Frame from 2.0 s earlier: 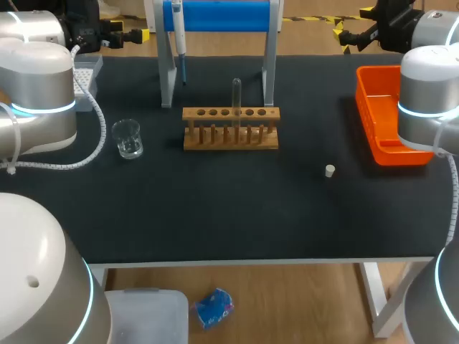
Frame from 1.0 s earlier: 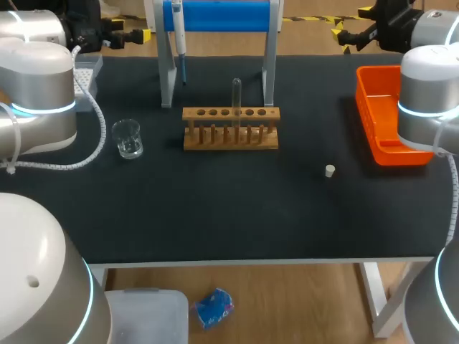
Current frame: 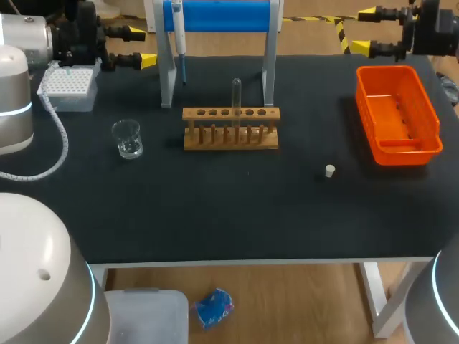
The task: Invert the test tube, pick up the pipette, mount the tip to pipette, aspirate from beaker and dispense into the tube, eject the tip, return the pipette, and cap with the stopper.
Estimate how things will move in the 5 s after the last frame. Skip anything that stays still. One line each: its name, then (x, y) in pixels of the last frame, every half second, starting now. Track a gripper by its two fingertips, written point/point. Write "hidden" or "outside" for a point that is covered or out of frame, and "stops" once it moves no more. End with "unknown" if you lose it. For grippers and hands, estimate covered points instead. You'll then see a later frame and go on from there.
robot's left gripper: (147, 36)/(156, 56) (163, 60)/(169, 84) (171, 71)/(176, 97) (184, 73)/(190, 97) (188, 75)/(195, 98) stops
robot's right gripper: (349, 44)/(354, 18) (333, 79)/(330, 53) (313, 95)/(306, 70) (302, 105)/(294, 81) (274, 114)/(269, 89) (257, 113)/(252, 87) (239, 109)/(234, 85) (229, 101)/(226, 91) (228, 100)/(227, 95) (228, 99)/(227, 93) (230, 93)/(229, 88)

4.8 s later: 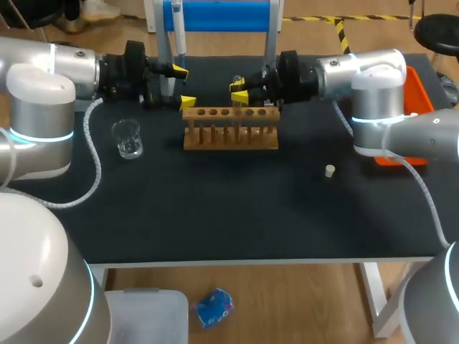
clear glass test tube: (237, 105) (238, 100) (238, 95) (243, 88) (252, 85) (259, 89) (264, 94) (270, 99) (265, 103) (260, 108) (254, 110)
robot's left gripper: (188, 75)/(195, 98) (188, 75)/(195, 98) (188, 75)/(195, 98) (188, 72)/(195, 97) (196, 61)/(199, 98) (201, 52)/(204, 93) (205, 62)/(207, 101) (206, 74)/(206, 103) (207, 86)/(201, 102) (225, 93)/(219, 117) (245, 105)/(239, 130)
robot's right gripper: (229, 96)/(228, 90) (230, 90)/(229, 85) (230, 84)/(228, 79) (232, 73)/(230, 68) (249, 59)/(246, 58) (254, 55)/(250, 57) (257, 58)/(254, 63) (261, 68)/(260, 75) (264, 70)/(263, 77) (259, 76)/(258, 82) (246, 83)/(245, 90)

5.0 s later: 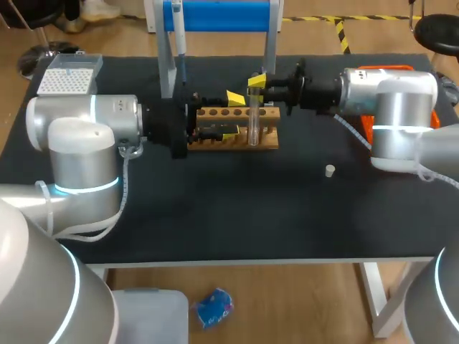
clear glass test tube: (254, 110) (247, 111) (242, 111) (242, 110) (242, 107) (231, 100) (226, 99) (225, 92) (224, 85) (227, 84) (230, 83)
robot's left gripper: (245, 105)/(239, 130) (249, 111)/(245, 130) (251, 116)/(248, 129) (251, 121)/(250, 128) (252, 118)/(251, 124) (241, 105)/(241, 113) (235, 102)/(235, 110) (231, 80)/(232, 89) (229, 70)/(231, 79) (236, 64)/(236, 72) (237, 64)/(237, 71)
robot's right gripper: (246, 83)/(245, 90) (235, 84)/(235, 90) (232, 84)/(232, 91) (231, 84)/(231, 90) (233, 79)/(233, 93) (259, 70)/(256, 88) (265, 72)/(259, 82) (274, 97)/(273, 91) (274, 110)/(278, 89) (283, 127)/(278, 96) (288, 127)/(282, 98)

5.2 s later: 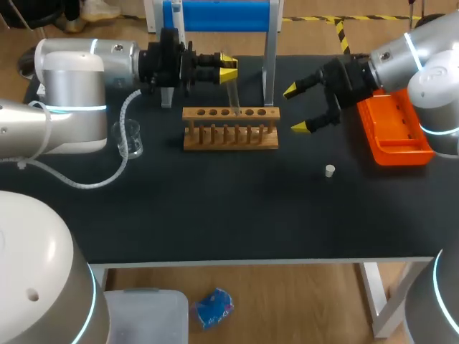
clear glass test tube: (231, 83) (232, 81) (233, 80) (234, 80) (234, 81) (234, 83) (236, 87) (237, 91) (237, 95) (237, 99) (237, 101)
robot's left gripper: (237, 63)/(237, 70) (239, 62)/(239, 67) (240, 62)/(241, 68) (241, 62)/(241, 67) (241, 64)/(241, 69) (241, 65)/(242, 71) (242, 69)/(243, 74) (243, 75)/(244, 80) (244, 80)/(245, 85) (244, 86)/(244, 91) (243, 86)/(244, 92)

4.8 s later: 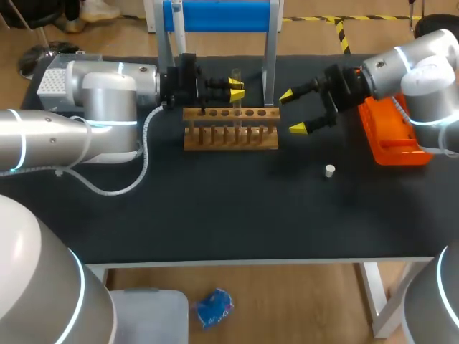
robot's left gripper: (244, 87)/(244, 92) (237, 75)/(241, 91) (209, 67)/(218, 88) (181, 69)/(196, 88) (170, 65)/(188, 82) (143, 63)/(167, 76) (136, 60)/(164, 68) (134, 58)/(163, 65) (125, 45)/(154, 49) (91, 57)/(123, 58) (81, 58)/(113, 60)
robot's right gripper: (288, 130)/(278, 104) (288, 130)/(278, 104) (288, 130)/(278, 104) (288, 130)/(278, 104) (288, 130)/(278, 104) (302, 125)/(294, 99) (316, 133)/(310, 106) (316, 136)/(311, 108) (316, 159)/(306, 131) (314, 181)/(301, 155) (315, 180)/(301, 154)

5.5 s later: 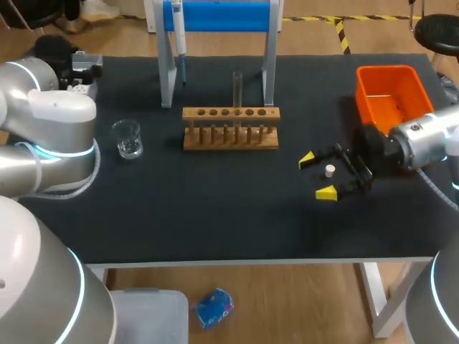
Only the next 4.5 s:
robot's left gripper: (67, 62)/(98, 66) (58, 68)/(89, 73) (54, 65)/(85, 71) (53, 65)/(83, 71) (56, 65)/(76, 70) (59, 66)/(74, 68) (61, 66)/(75, 69) (62, 66)/(74, 68) (66, 67)/(70, 68) (66, 65)/(69, 65)
robot's right gripper: (313, 194)/(298, 168) (308, 208)/(294, 183) stops

